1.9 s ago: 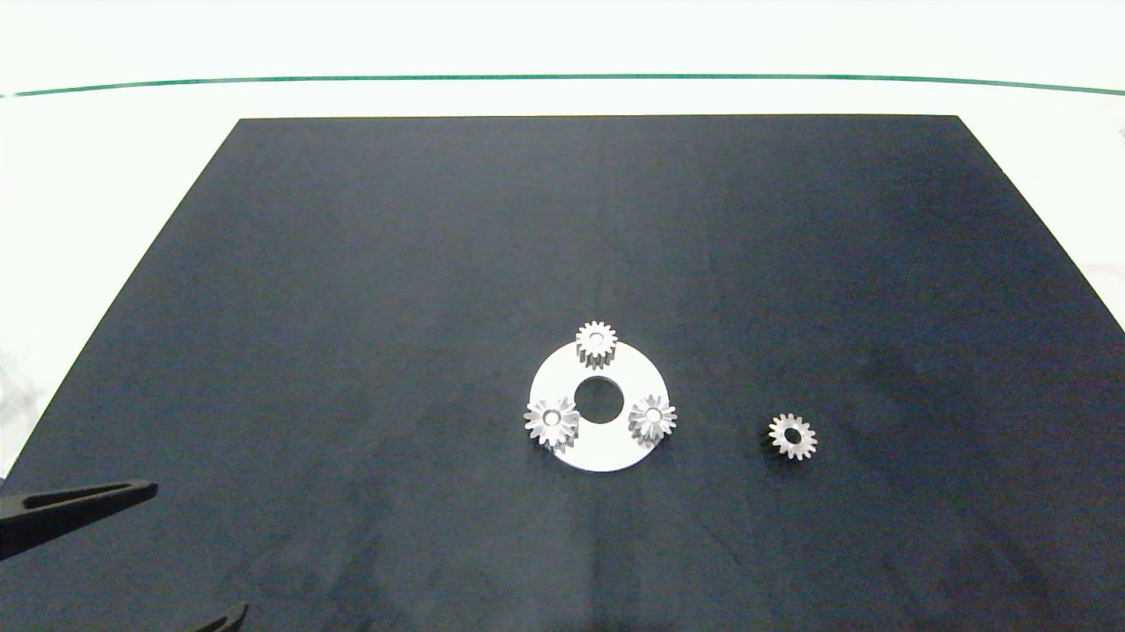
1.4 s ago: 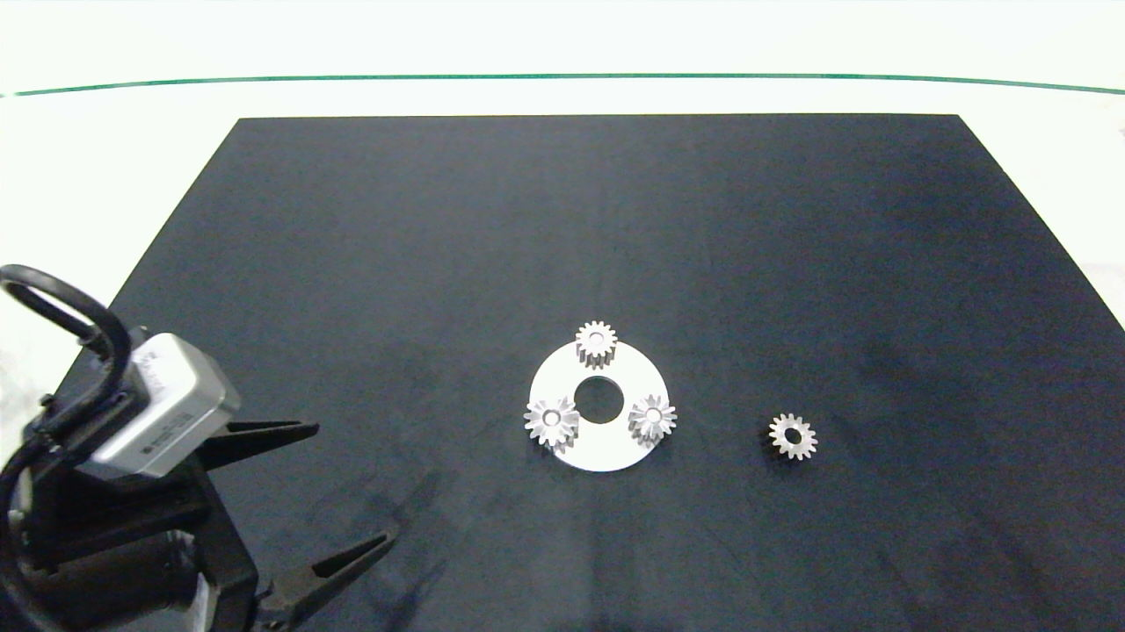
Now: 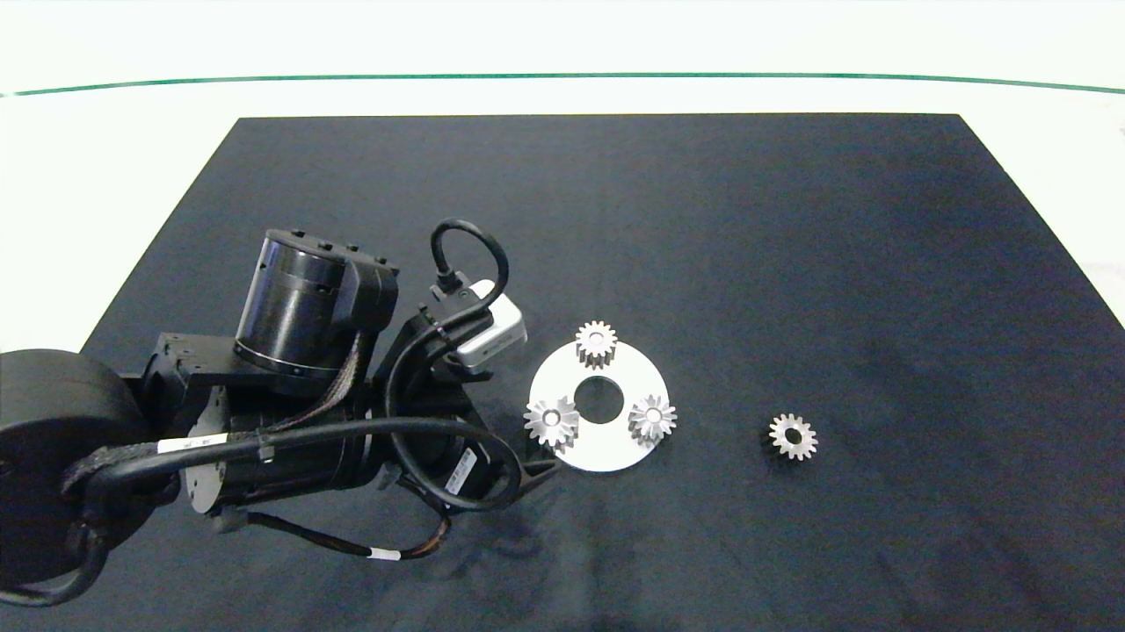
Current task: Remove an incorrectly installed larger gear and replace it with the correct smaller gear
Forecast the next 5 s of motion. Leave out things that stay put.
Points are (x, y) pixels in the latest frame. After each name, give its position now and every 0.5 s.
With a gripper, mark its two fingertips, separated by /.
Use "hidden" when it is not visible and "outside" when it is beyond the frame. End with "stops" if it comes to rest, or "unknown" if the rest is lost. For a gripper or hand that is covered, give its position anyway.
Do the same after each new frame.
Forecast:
larger silver gear: (552, 423) (552, 423) (552, 423) (552, 423) (552, 423) (552, 423) (553, 418) (554, 412) (555, 406) (524, 393) (456, 374)
robot's left gripper: (482, 375)/(546, 459) (505, 368)/(566, 449) (524, 374)/(583, 455) (525, 379)/(575, 447) (530, 386)/(570, 443) (536, 396)/(567, 440) (545, 399)/(567, 430) (548, 402)/(566, 428) (547, 392)/(565, 418) (529, 378)/(548, 405) (453, 356)/(473, 380)

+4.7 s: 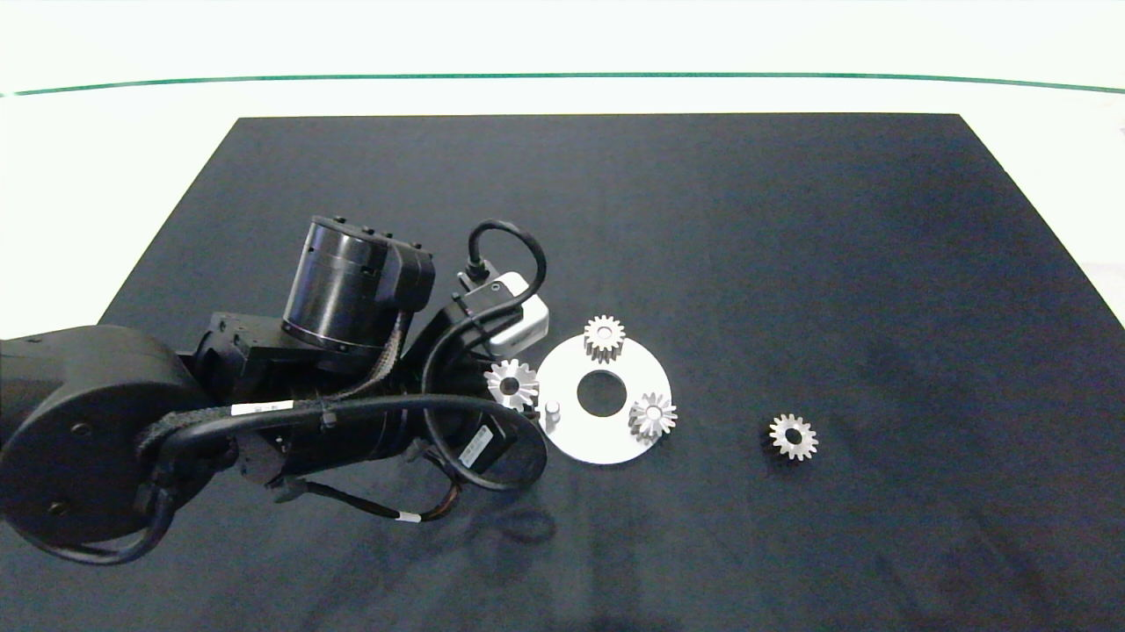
larger silver gear: (512, 388) (431, 369) (385, 379) (380, 392) stops
robot's left gripper: (508, 374)/(527, 401) (427, 358)/(447, 381) (377, 368)/(397, 388) (371, 381)/(390, 401) (351, 365)/(412, 427) (326, 331)/(398, 393) (195, 324)/(293, 381) (105, 354)/(220, 413) (83, 354)/(203, 416) (78, 332)/(198, 396) (71, 332)/(192, 394)
robot's right gripper: outside outside outside outside outside (1123, 481)/outside (979, 473)/(1060, 421) (868, 472)/(942, 422) (809, 464)/(882, 408) (772, 462)/(841, 398) (749, 458)/(817, 401)

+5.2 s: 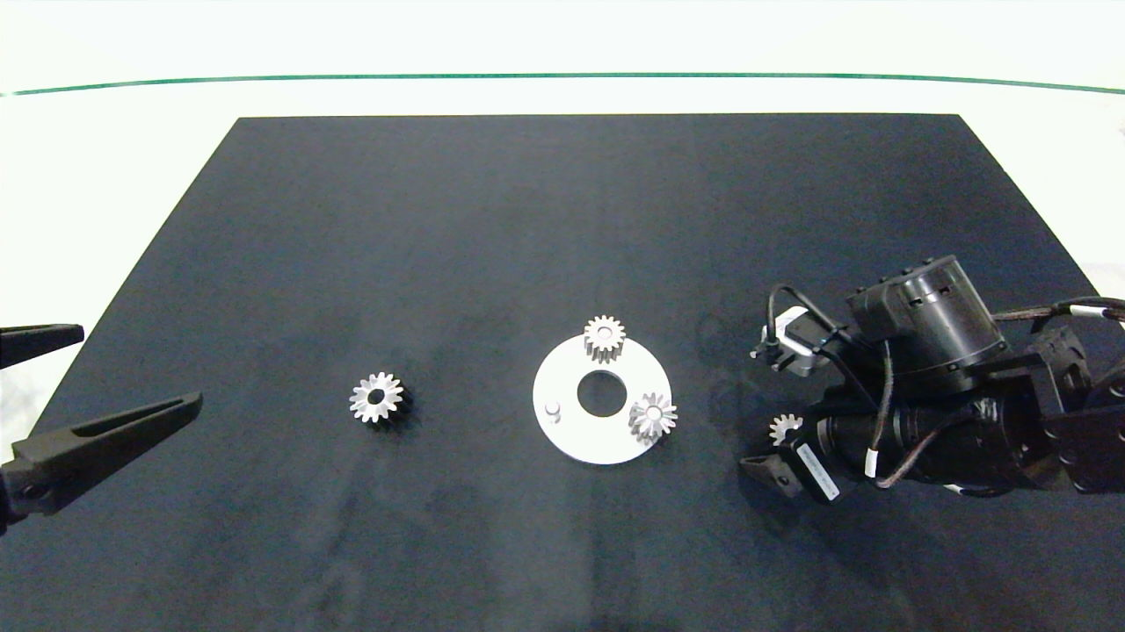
smaller silver gear: (791, 437) (791, 437) (791, 437) (791, 437) (791, 437) (794, 422) (792, 391) (740, 339) (664, 342) hidden hidden
robot's left gripper: (71, 333)/(192, 395) (72, 334)/(193, 395) (72, 334)/(193, 395) (73, 335)/(193, 396) (74, 338)/(194, 399) (76, 342)/(196, 402) (74, 353)/(194, 412) (4, 349)/(135, 408) outside/(70, 424) outside/(45, 428) outside/(41, 429)
robot's right gripper: (748, 456)/(813, 403) (753, 451)/(807, 408) (760, 447)/(803, 413) (767, 445)/(800, 420) (772, 440)/(794, 424) (776, 438)/(795, 425) (774, 394)/(794, 381) (724, 339)/(745, 326) (634, 351)/(654, 335) (572, 383)/(591, 365) (544, 394)/(563, 376)

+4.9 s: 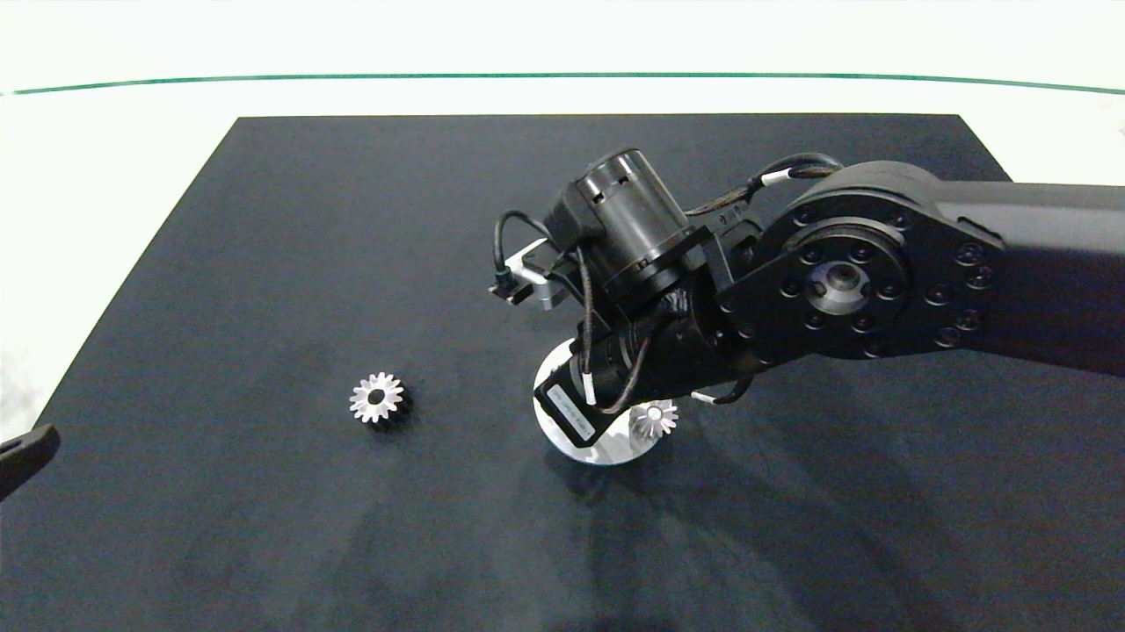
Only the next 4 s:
robot's left gripper: outside/(41, 429) outside/(39, 431) outside/(37, 435) outside/(40, 440) outside/(45, 450) outside/(42, 451) outside/(35, 458) outside outside
robot's right gripper: (551, 392)/(570, 374) (530, 405)/(548, 387) (534, 406)/(553, 387) (539, 408)/(557, 390) (546, 414)/(564, 396) (515, 444)/(585, 371) (512, 428)/(593, 355) (594, 331)/(706, 270) (896, 152)/(1040, 131)

